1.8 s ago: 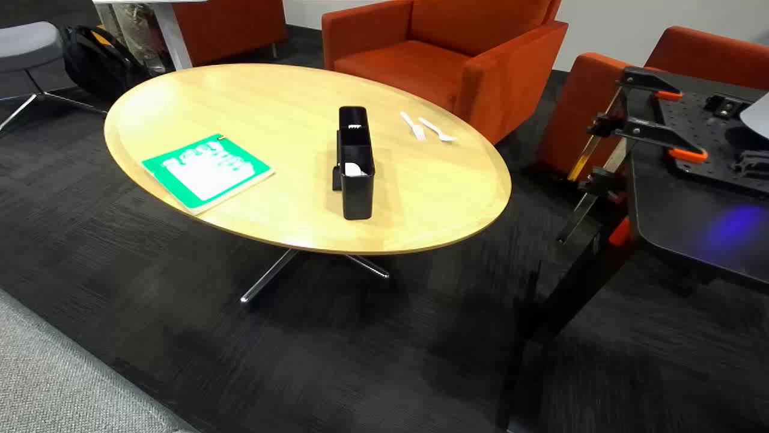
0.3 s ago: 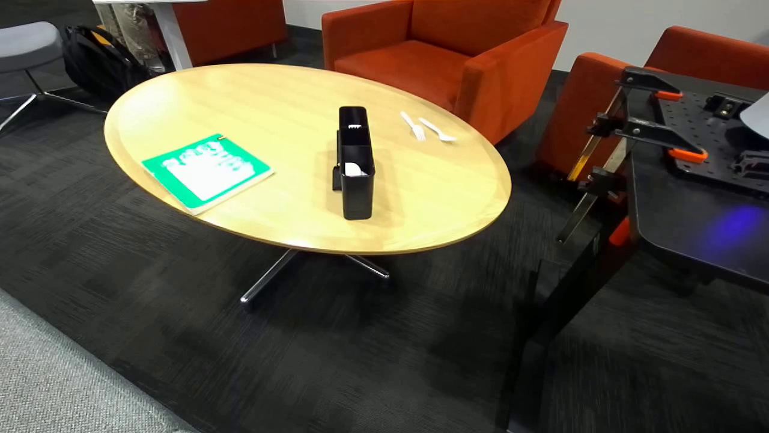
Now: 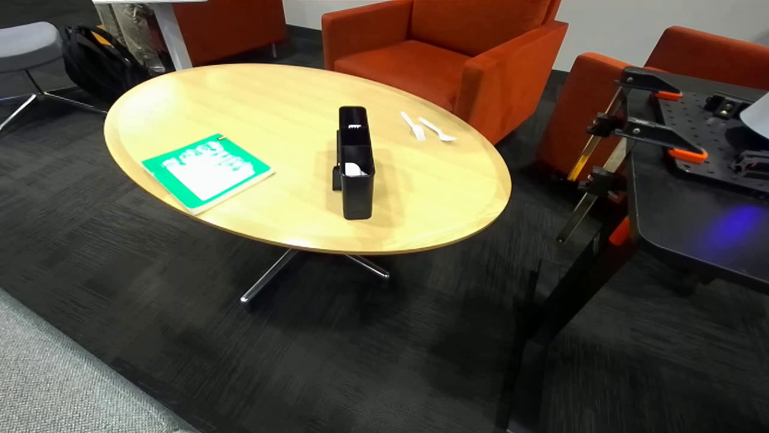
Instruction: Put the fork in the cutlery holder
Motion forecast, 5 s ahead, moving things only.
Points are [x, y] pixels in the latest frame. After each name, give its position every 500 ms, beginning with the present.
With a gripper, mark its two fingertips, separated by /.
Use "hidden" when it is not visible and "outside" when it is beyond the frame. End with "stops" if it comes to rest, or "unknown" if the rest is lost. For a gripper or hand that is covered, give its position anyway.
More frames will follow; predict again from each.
white plastic fork: [413, 126] [413, 126] [413, 126] [413, 126] [413, 126] [413, 126] [413, 126] [413, 126] [411, 127] [409, 90] [408, 47]
gripper: outside outside outside/[477, 5] [473, 36]/[434, 35] [445, 83]/[411, 84] [433, 108]/[402, 110] [427, 117]/[397, 120] [420, 126]/[402, 127] [412, 128]/[408, 128] [410, 98]/[406, 98] [416, 42]/[411, 40]

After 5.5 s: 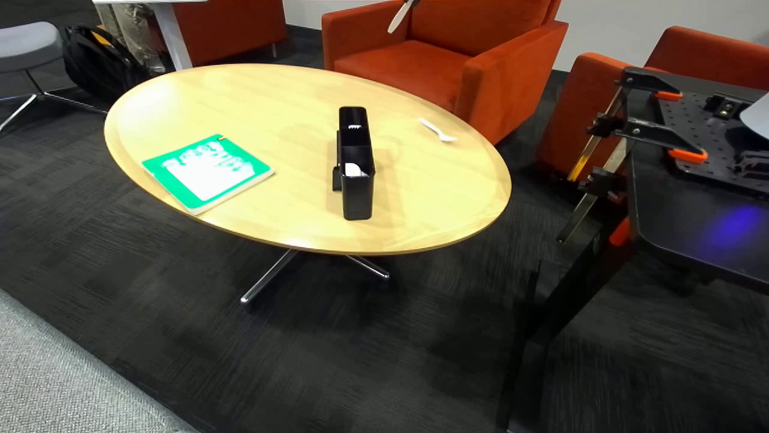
white plastic fork: [406, 6] [396, 30] [389, 57] [377, 81] [363, 97] [354, 108] [347, 118] [340, 128] stops
gripper: [414, 5]/[409, 2] [392, 26]/[387, 23] [395, 64]/[389, 62] [381, 87]/[375, 84] [365, 104]/[360, 101] [363, 118]/[350, 111] [374, 120]/[339, 102] [380, 100]/[340, 81] [407, 75]/[368, 62] [434, 74]/[400, 71] [444, 83]/[413, 86]

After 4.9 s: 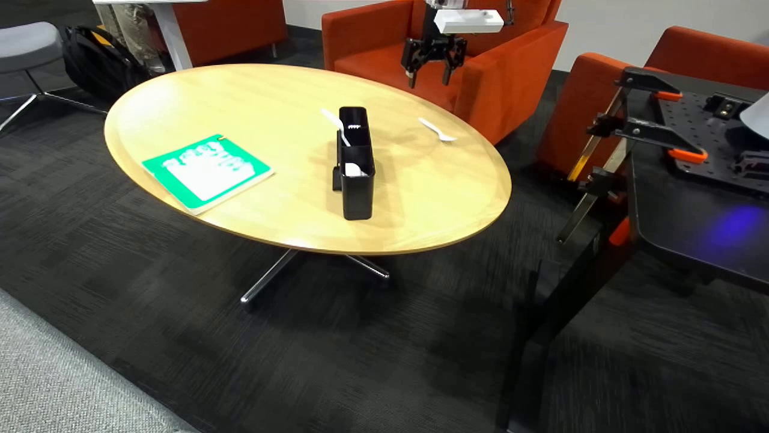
white plastic fork: [437, 131] [437, 131] [437, 131] [437, 131] [436, 131] [434, 131] [431, 125] [424, 101] [418, 78] [405, 57] [380, 54]
gripper: [444, 83]/[414, 86] [444, 85]/[415, 90] [448, 102]/[421, 108] [448, 112]/[422, 118] [447, 118]/[421, 125] [437, 124]/[423, 128] [430, 125]/[426, 126] [426, 112]/[422, 113] [417, 83]/[412, 82] [404, 70]/[398, 68] [379, 66]/[373, 63]

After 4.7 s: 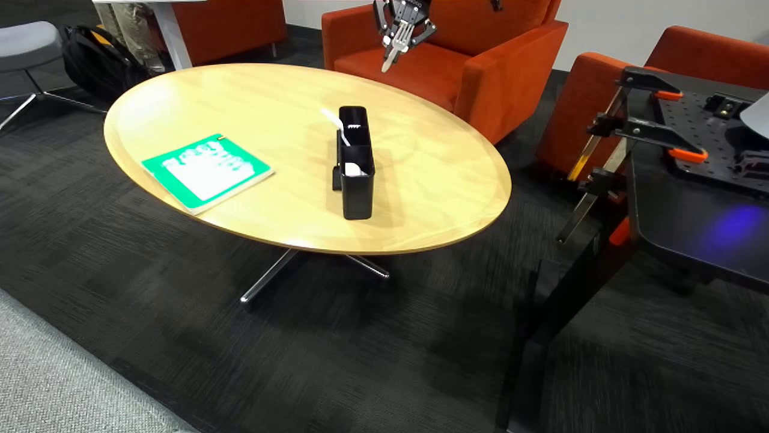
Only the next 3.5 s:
white plastic fork: [395, 49] [368, 59] [356, 76] [356, 82] [356, 99] [352, 131] stops
gripper: [393, 65]/[387, 62] [369, 78]/[363, 75] [358, 97]/[353, 94] [361, 106]/[355, 103] [361, 113]/[356, 110] [371, 118]/[348, 106] [377, 114]/[342, 96] [385, 89]/[348, 66]

